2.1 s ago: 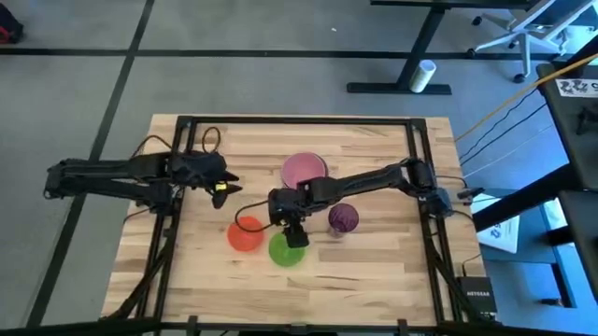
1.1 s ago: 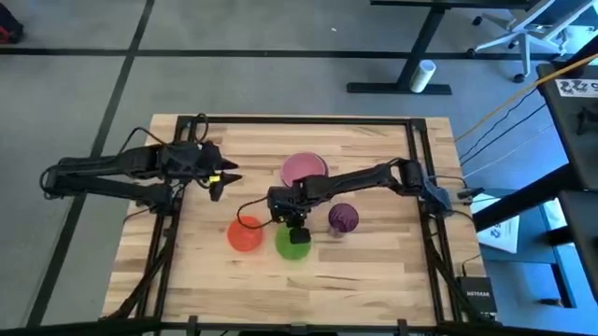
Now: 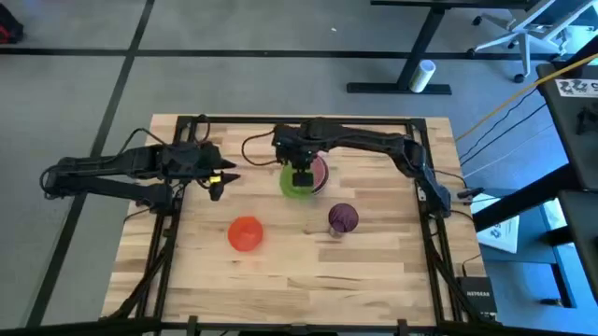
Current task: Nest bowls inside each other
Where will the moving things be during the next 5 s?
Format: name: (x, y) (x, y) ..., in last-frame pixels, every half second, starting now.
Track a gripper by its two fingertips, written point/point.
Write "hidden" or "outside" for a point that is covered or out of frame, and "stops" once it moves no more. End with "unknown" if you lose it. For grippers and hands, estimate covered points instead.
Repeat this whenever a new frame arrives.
orange-red bowl: (246, 233) (246, 233) (246, 233) (246, 233) (245, 233) (250, 222) (258, 204) (281, 176) (298, 179) (300, 183) (302, 184)
pink bowl: (305, 174) (305, 180) (304, 186) stops
left gripper: (241, 175)/(237, 165) (240, 174)/(236, 163) (239, 180)/(235, 170) (238, 200)/(235, 190) (238, 219)/(232, 213) (243, 212)/(236, 209) (253, 194)/(247, 192) (274, 166)/(269, 164) (294, 168)/(289, 166) (298, 173)/(294, 170) (300, 177)/(296, 172)
right gripper: (299, 171)/(305, 167) (302, 170)/(307, 166) (301, 173)/(309, 170) (300, 173)/(312, 172) (305, 177)/(316, 177) (309, 181)/(320, 180) (315, 182)/(325, 181) (321, 189)/(330, 187) stops

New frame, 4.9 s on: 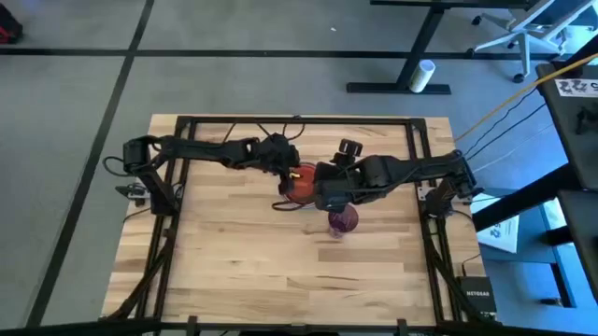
green bowl: (304, 188) (304, 188) (304, 188) (304, 188) (304, 188) (304, 188) (304, 188) (298, 192) (290, 199) (281, 205) (281, 205)
orange-red bowl: (302, 184) (302, 185) (302, 186) (303, 187) (303, 187) (304, 187) (304, 187) (298, 191) (289, 198) (280, 204) (280, 204)
pink bowl: (304, 187) (304, 187) (304, 187) (304, 187) (304, 187) (304, 187) (304, 187) (298, 191) (290, 198) (281, 204) (281, 204)
left gripper: (299, 176)/(295, 173) (302, 180)/(300, 170) (297, 178)/(296, 169) (281, 174)/(280, 166) (269, 166)/(270, 158) (268, 162)/(271, 154) (275, 164)/(278, 157) (276, 166)/(279, 159) (273, 167)/(275, 159) (269, 167)/(272, 159) (269, 170)/(270, 162)
right gripper: (322, 191)/(332, 189) (323, 190)/(333, 189) (323, 189)/(332, 187) (322, 179)/(331, 177) (324, 157)/(334, 159) (324, 153)/(335, 156) (321, 161)/(332, 164) (317, 168)/(329, 171) (313, 174)/(326, 177) (309, 180)/(322, 183) (322, 192)/(334, 194)

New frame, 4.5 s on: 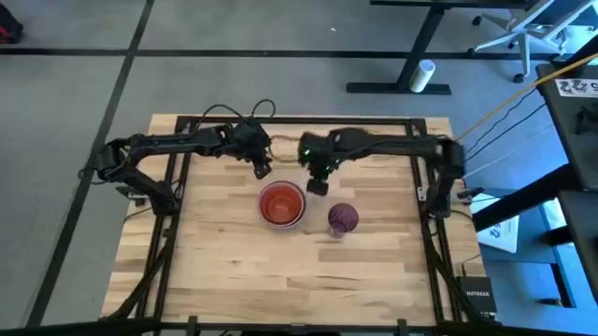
purple cup: (343, 220) (343, 220) (343, 220) (342, 220) (340, 219) (333, 210) (333, 197) (333, 200) stops
left gripper: (269, 167)/(272, 159) (269, 170)/(270, 162) (269, 173)/(269, 165) (269, 175)/(267, 168) (269, 174)/(267, 166) (268, 171)/(265, 162) (268, 171)/(265, 162) (268, 171)/(265, 162) (265, 168)/(263, 159) (242, 156)/(241, 147) (200, 153)/(200, 148)
right gripper: (309, 180)/(322, 183) (322, 192)/(334, 194) (334, 205)/(345, 206) (344, 214)/(354, 214) (344, 213)/(350, 213) (338, 200)/(345, 200) (338, 188)/(345, 188) (337, 190)/(345, 190) (331, 189)/(343, 190) (329, 171)/(339, 172) (361, 162)/(362, 159)

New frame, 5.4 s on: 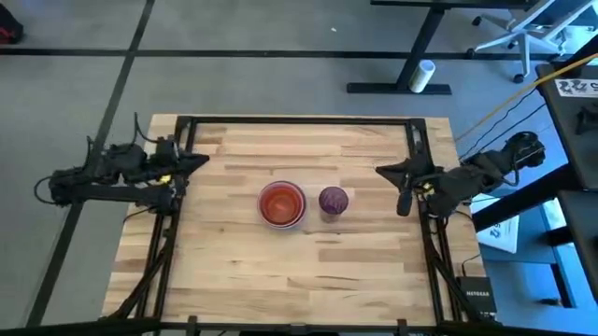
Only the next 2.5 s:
left gripper: (209, 159)/(209, 157) (224, 169)/(224, 167) (226, 173)/(226, 171) (228, 177)/(228, 175) stops
right gripper: (376, 171)/(376, 168) (369, 185)/(369, 182) (367, 189)/(367, 187) (364, 193)/(364, 191) stops

